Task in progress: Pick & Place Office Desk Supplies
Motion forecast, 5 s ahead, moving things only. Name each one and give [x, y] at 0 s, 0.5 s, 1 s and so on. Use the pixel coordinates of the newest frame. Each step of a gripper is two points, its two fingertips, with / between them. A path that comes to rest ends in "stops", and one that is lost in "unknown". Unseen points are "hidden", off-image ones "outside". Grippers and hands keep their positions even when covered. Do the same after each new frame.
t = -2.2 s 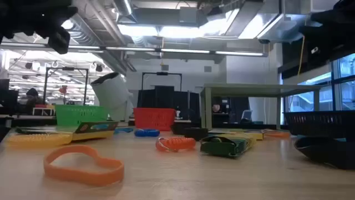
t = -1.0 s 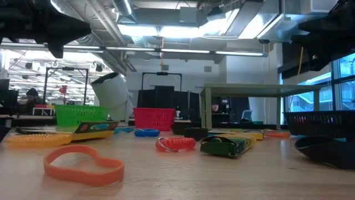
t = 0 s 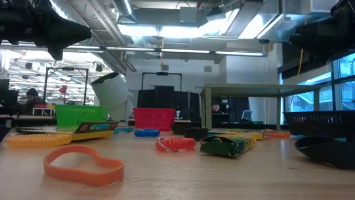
robot's left gripper: [92, 35]/[91, 32] [92, 40]/[91, 37] [92, 43]/[91, 40] [91, 38]/[90, 35] [91, 39]/[90, 34] [92, 39]/[90, 34] [91, 39]/[89, 34] [91, 41]/[89, 36] stops
robot's right gripper: [295, 30]/[289, 38] [296, 29]/[289, 38] [295, 30]/[289, 38] [295, 17]/[289, 26] [288, 1]/[282, 11] [271, 26]/[267, 33] [273, 64]/[268, 68] [275, 102]/[269, 101] [283, 121]/[274, 118] [278, 127]/[270, 126] [284, 137]/[276, 135]

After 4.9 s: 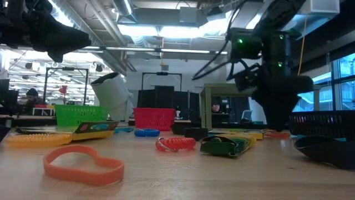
orange silicone wristband: [277, 134] [277, 134] [277, 134] [272, 131] [270, 116] [282, 96] [313, 93] hidden hidden hidden hidden
robot's right gripper: [279, 133]/[272, 131] [286, 141]/[281, 140] [283, 140]/[283, 140] [274, 132]/[274, 132] [262, 109]/[262, 109] [281, 80]/[281, 80] [314, 80]/[314, 80] [335, 114]/[335, 114] [339, 119]/[339, 119] [325, 104]/[327, 106] [301, 72]/[301, 81]

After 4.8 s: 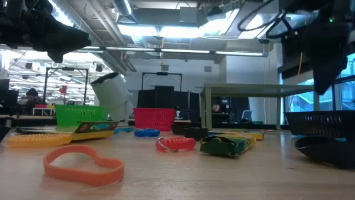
teal silicone wristband: [321, 139] [321, 139] [321, 139] [321, 139] [321, 139] [322, 139] [320, 136] [310, 116] [300, 97] [325, 94] hidden
robot's left gripper: [91, 43]/[89, 37] [91, 42]/[89, 37] [91, 41]/[89, 36] [91, 39]/[89, 33] [92, 40]/[88, 32] [92, 40]/[88, 32] [92, 40]/[89, 32] [92, 40]/[88, 32] [92, 40]/[89, 32] [92, 40]/[89, 31] [95, 27]/[93, 18]
robot's right gripper: [316, 89]/[318, 93] [313, 73]/[306, 82] [319, 115]/[308, 114] [309, 124]/[299, 122] [308, 134]/[297, 132] [311, 144]/[300, 141] [306, 143]/[306, 143] [295, 132]/[295, 132] [285, 94]/[285, 94] [303, 79]/[303, 79] [331, 114]/[331, 114]

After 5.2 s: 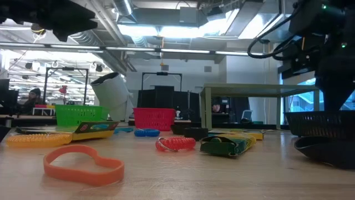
blue coil keychain: [147, 133] [147, 133] [147, 133] [147, 133] [147, 133] [147, 133] [147, 133] [147, 133] [145, 126] [144, 118] [138, 90]
robot's left gripper: [98, 25]/[96, 17] [107, 37]/[106, 30] [116, 58]/[114, 53] [126, 71]/[121, 69] [128, 100]/[119, 105] [146, 120]/[132, 127] [146, 134]/[129, 141] [142, 137]/[131, 139] [133, 138]/[132, 138] [129, 129]/[129, 129] [142, 85]/[142, 85]
robot's right gripper: [328, 119]/[328, 119] [334, 123]/[334, 123] [331, 123]/[331, 122] [319, 105]/[319, 106] [279, 63]/[281, 70] [272, 58]/[274, 65] [273, 55]/[275, 62] [270, 48]/[271, 57] stops

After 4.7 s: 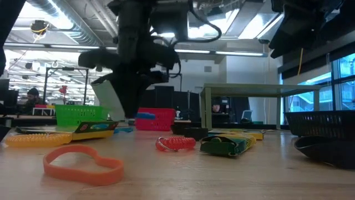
blue coil keychain: [143, 116] [135, 73] [113, 66] [91, 88] hidden hidden hidden hidden hidden hidden hidden
robot's left gripper: [132, 118]/[132, 118] [140, 62]/[139, 62] [103, 70]/[103, 70] [87, 92]/[87, 92] [82, 106]/[82, 106] [79, 112]/[80, 113] [79, 111]/[81, 114] [86, 100]/[88, 102] [127, 78]/[127, 75] [151, 82]/[147, 85] [175, 93]/[169, 96]
robot's right gripper: [270, 48]/[271, 57] [273, 46]/[273, 55] [273, 44]/[273, 54] [273, 44]/[273, 54] [271, 42]/[271, 52] [270, 41]/[271, 51] [270, 41]/[271, 51] [270, 41]/[270, 51] [268, 39]/[269, 49] [266, 36]/[267, 47] [266, 36]/[266, 46]

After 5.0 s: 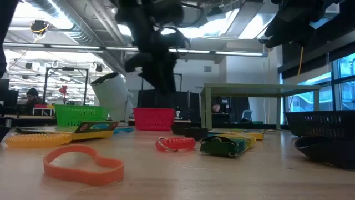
blue coil keychain: hidden hidden hidden hidden hidden hidden [192, 111] [182, 93] [148, 81] [108, 84] [98, 95]
robot's left gripper: [175, 93]/[169, 96] [189, 115]/[185, 119] [188, 120]/[186, 123] [187, 130]/[185, 133] [183, 133]/[183, 133] [185, 132]/[185, 132] [196, 113]/[196, 113] [183, 90]/[183, 90] [150, 67]/[150, 67] [108, 82]/[108, 82] [94, 103]/[94, 103]
robot's right gripper: [266, 36]/[266, 46] [266, 35]/[266, 46] [264, 33]/[265, 44] [263, 29]/[263, 41] [262, 27]/[262, 40] [262, 26]/[262, 39] [263, 26]/[263, 39] [263, 25]/[263, 39] [263, 25]/[262, 38] [262, 24]/[261, 37] [261, 22]/[261, 36]

